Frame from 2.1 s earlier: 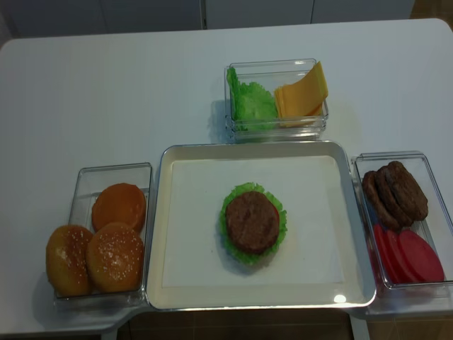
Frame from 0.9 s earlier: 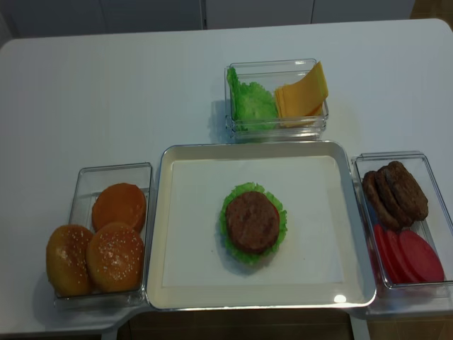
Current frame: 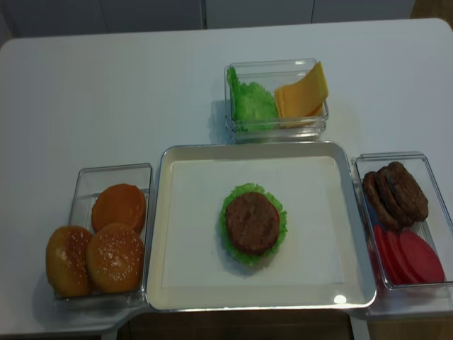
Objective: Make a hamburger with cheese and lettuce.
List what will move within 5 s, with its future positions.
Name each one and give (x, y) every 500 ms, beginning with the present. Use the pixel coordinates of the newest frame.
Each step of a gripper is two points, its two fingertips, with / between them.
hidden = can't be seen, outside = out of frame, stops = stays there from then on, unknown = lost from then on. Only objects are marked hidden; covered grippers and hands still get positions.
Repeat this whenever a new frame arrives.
yellow cheese slice: (306, 93) (306, 93) (306, 93) (306, 93) (306, 93) (306, 93) (306, 93) (309, 89) (319, 80) (329, 70) (295, 115)
black robot gripper: outside outside (349, 50)/(346, 75) (343, 52)/(341, 78) (332, 56)/(333, 84) (321, 59)/(325, 90) (316, 61)/(322, 92) (320, 59)/(325, 86) (329, 55)/(332, 72) (339, 50)/(339, 57) (303, 97)/(303, 102)

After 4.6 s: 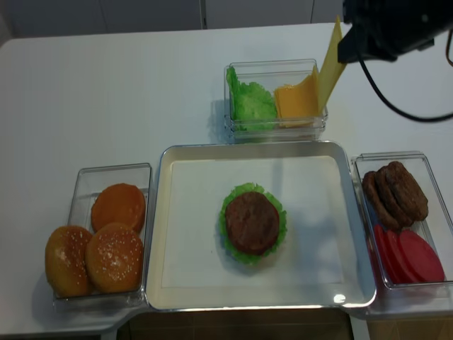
yellow cheese slice: (331, 68) (286, 126) (242, 184) (230, 209) (239, 211) (245, 213) (250, 216) (253, 220) stops
black robot gripper: (340, 49)/(340, 55) (293, 108)/(294, 114) (246, 168)/(247, 174) (231, 194)/(233, 199) (243, 196)/(246, 201) (250, 198)/(253, 203) (253, 201)/(257, 206) (255, 205)/(266, 213) (261, 194)/(282, 209) (296, 160)/(315, 176) (365, 143)/(380, 164)

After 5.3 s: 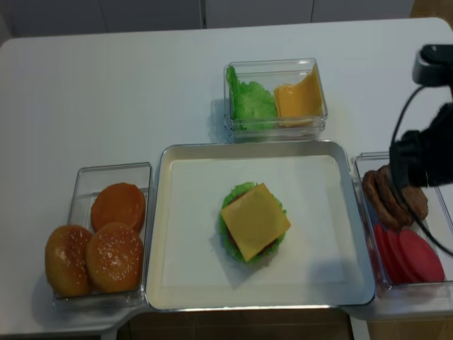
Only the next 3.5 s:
black robot gripper: (393, 159)/(406, 182) (436, 230)/(450, 251) outside outside outside outside outside outside

